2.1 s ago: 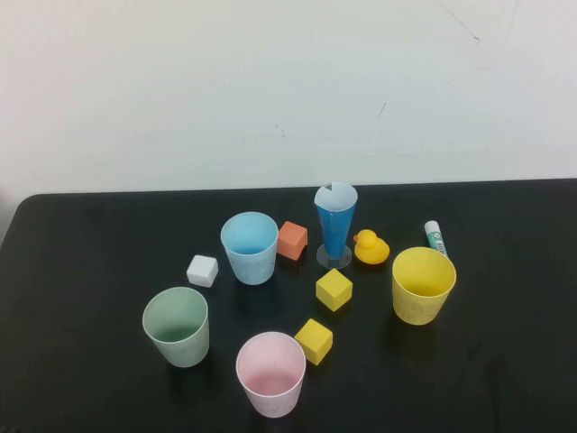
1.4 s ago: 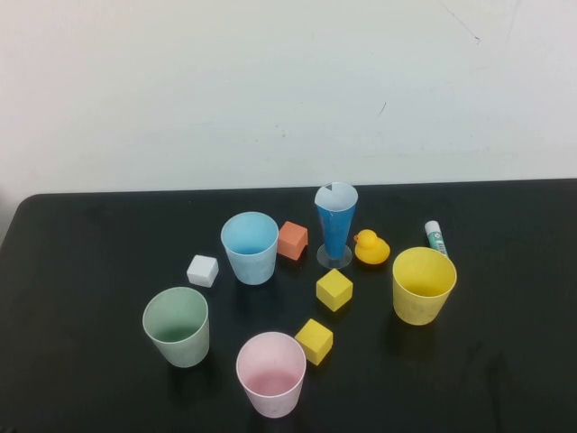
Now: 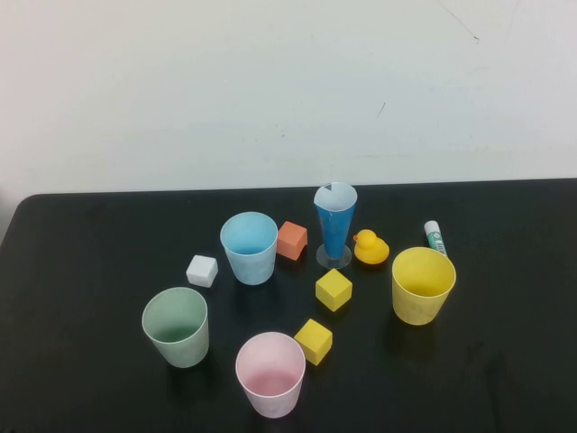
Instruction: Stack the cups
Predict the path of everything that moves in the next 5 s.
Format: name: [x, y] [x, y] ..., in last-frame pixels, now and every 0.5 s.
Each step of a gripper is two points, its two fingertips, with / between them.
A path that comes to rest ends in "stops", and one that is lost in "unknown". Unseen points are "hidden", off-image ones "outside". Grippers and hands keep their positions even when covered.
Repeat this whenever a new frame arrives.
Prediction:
green cup: [177, 327] [177, 327] [177, 327] [177, 327] [177, 327] [177, 327] [177, 327] [177, 327] [177, 327] [185, 330] [206, 286]
robot's left gripper: outside outside outside outside outside outside [28, 291]/[28, 291] [103, 261]/[147, 282] [132, 302]/[172, 319] [155, 331]/[173, 337] [181, 312]/[182, 312]

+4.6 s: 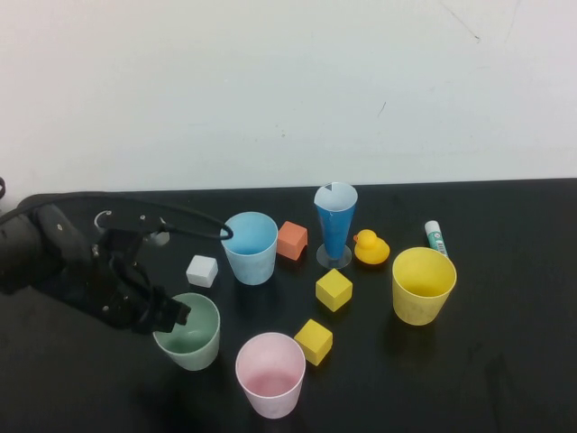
green cup: [188, 331] [210, 275] [220, 259] [218, 237] [231, 200] [253, 214] [246, 226] [246, 238] stops
robot's left gripper: [167, 329]/[175, 331] [186, 299]/[187, 299] [202, 233]/[202, 233] [191, 203]/[192, 203] [215, 208]/[215, 208] [237, 204]/[238, 204] [224, 211]/[225, 211] [209, 198]/[228, 204] [125, 4]/[125, 4] outside [4, 354]/[5, 354]
robot's right gripper: outside outside outside outside outside outside outside outside outside [552, 320]/[552, 320] [452, 272]/[466, 248]

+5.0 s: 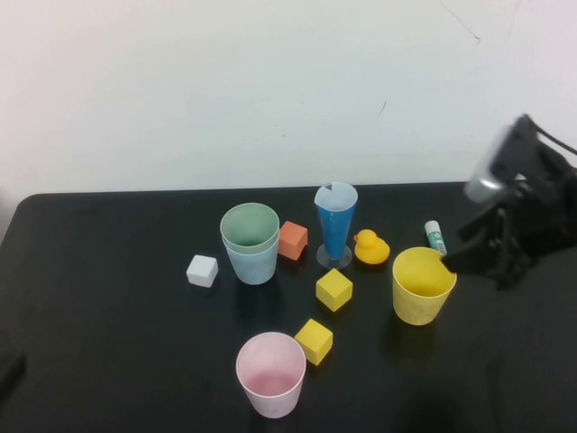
yellow cup: [423, 285] [410, 263] [398, 242] [357, 247] [269, 332] [273, 359] [269, 323] [254, 223] [246, 184] [248, 227] [241, 226]
pink cup: [270, 373] [270, 373] [270, 373] [270, 373] [270, 373] [272, 374] [268, 335] [253, 234] [246, 194] [249, 235] [244, 235]
robot's left gripper: [4, 354]/[5, 354] [2, 355]/[2, 355] [1, 354]/[1, 355] [1, 354]/[1, 354] outside outside outside outside stops
robot's right gripper: [452, 272]/[466, 248] [428, 265]/[443, 246] [429, 273]/[431, 272] [362, 209]/[363, 207] [264, 295]/[265, 292] [264, 337]/[274, 314] [270, 355]/[275, 344] [255, 176]/[256, 173] [258, 176]/[259, 173] [255, 198]/[263, 181] [287, 93]/[294, 74]

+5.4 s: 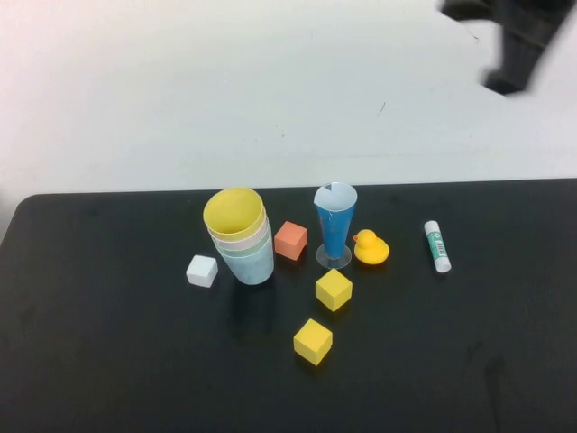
yellow cup: [236, 224] [240, 223] [244, 222] stops
robot's left gripper: outside outside outside [6, 398]/[6, 398] outside outside outside outside stops
robot's right gripper: [452, 7]/[453, 6] outside outside outside outside outside outside outside outside outside outside

